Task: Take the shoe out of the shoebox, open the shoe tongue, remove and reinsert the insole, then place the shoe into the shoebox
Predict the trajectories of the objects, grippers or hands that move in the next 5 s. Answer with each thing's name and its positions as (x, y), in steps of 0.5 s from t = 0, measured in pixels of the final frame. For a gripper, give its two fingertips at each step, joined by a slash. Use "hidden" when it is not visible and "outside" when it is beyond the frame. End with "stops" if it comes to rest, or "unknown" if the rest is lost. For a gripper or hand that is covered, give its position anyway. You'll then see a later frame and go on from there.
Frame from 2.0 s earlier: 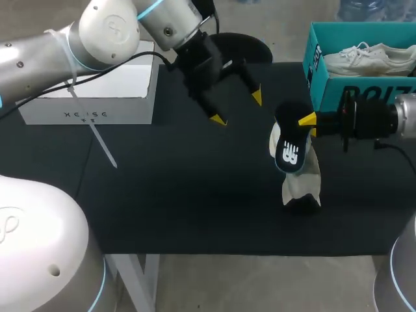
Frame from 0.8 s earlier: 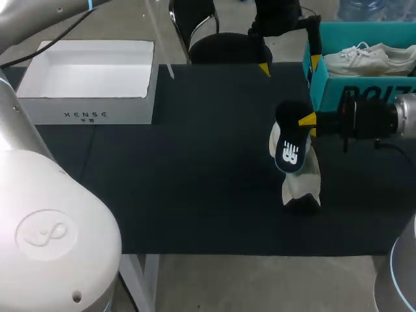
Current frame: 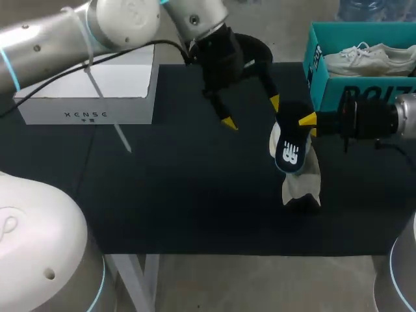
black insole: (293, 136) (293, 136) (293, 136) (293, 136) (293, 136) (292, 135) (294, 135) (292, 138) (290, 142) (295, 147) (298, 154)
robot's left gripper: (274, 112)/(238, 128) (257, 124)/(232, 150) (272, 122)/(263, 153) (278, 115)/(278, 147) (289, 118)/(286, 141) (292, 130)/(291, 132) (293, 129)/(293, 131) (289, 133)/(289, 135) (287, 136)/(286, 138) (293, 143)/(292, 144) (296, 147)/(295, 149)
robot's right gripper: (299, 124)/(299, 126) (299, 124)/(299, 126) (299, 124)/(299, 126) (299, 124)/(299, 126) (299, 124)/(299, 126) (299, 124)/(299, 126) (299, 121)/(299, 129) (360, 105)/(361, 135) (405, 109)/outside (410, 136)/outside (406, 142)/outside

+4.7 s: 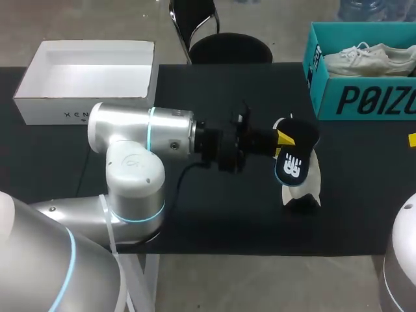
black insole: (296, 150) (300, 157) (309, 181) (322, 182) (321, 174) (307, 174) (304, 168) (303, 164) stops
robot's left gripper: (293, 145)/(293, 146) (298, 150)/(297, 152) (306, 173)/(305, 175) (317, 176)/(317, 178) (315, 167)/(315, 169) (307, 172)/(307, 174) (303, 170)/(302, 171) (300, 172)/(300, 173) (298, 162)/(298, 163) (296, 157)/(295, 159) (309, 151)/(305, 162)

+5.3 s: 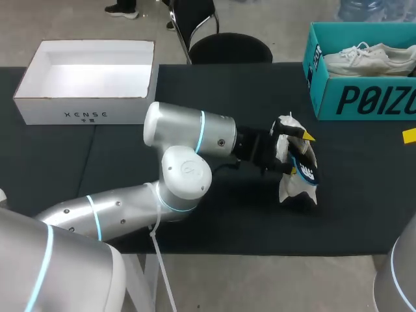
black insole: (302, 163) (302, 164) (302, 164) (302, 164) (302, 164) (303, 162) (304, 160) (302, 159) (302, 157) stops
robot's left gripper: (313, 143)/(305, 168) (308, 142)/(298, 174) (299, 157)/(294, 175) (298, 157)/(293, 176) (303, 159)/(299, 173) (304, 164)/(303, 165) (300, 161)/(300, 162) (304, 156)/(301, 165) (302, 152)/(298, 164) (303, 161)/(301, 166) (298, 158)/(298, 159)

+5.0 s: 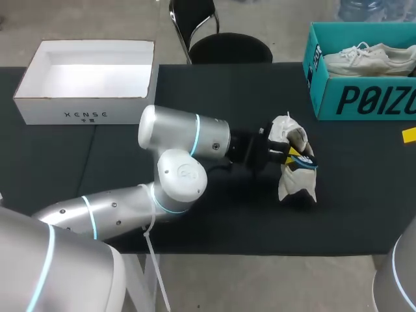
robot's left gripper: (298, 158)/(298, 159) (305, 155)/(302, 161) (305, 158)/(304, 160) (306, 164)/(306, 166) (307, 160)/(306, 163) (312, 146)/(299, 171) (316, 136)/(298, 159) (304, 150)/(301, 151) (289, 159)/(289, 159) (289, 164)/(289, 164) (292, 171)/(292, 171)

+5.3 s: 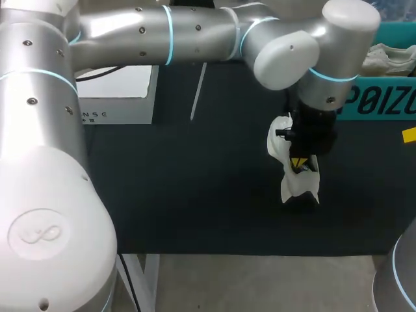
robot's left gripper: (295, 164)/(295, 164) (299, 169)/(299, 169) (300, 172)/(300, 172) (302, 169)/(302, 169) (298, 182)/(298, 182) (301, 176)/(301, 176) (302, 174)/(302, 174) (303, 170)/(303, 170) (299, 156)/(299, 156) (313, 155)/(293, 159) (320, 153)/(288, 160)

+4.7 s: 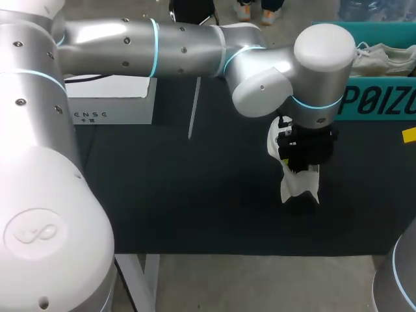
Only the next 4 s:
robot's left gripper: (318, 154)/(289, 160) (325, 147)/(292, 154) (324, 121)/(293, 127) (308, 128)/(303, 129) (295, 123)/(295, 123) (300, 149)/(300, 149) (301, 123)/(301, 123) (297, 122)/(297, 122) (294, 148)/(294, 148)

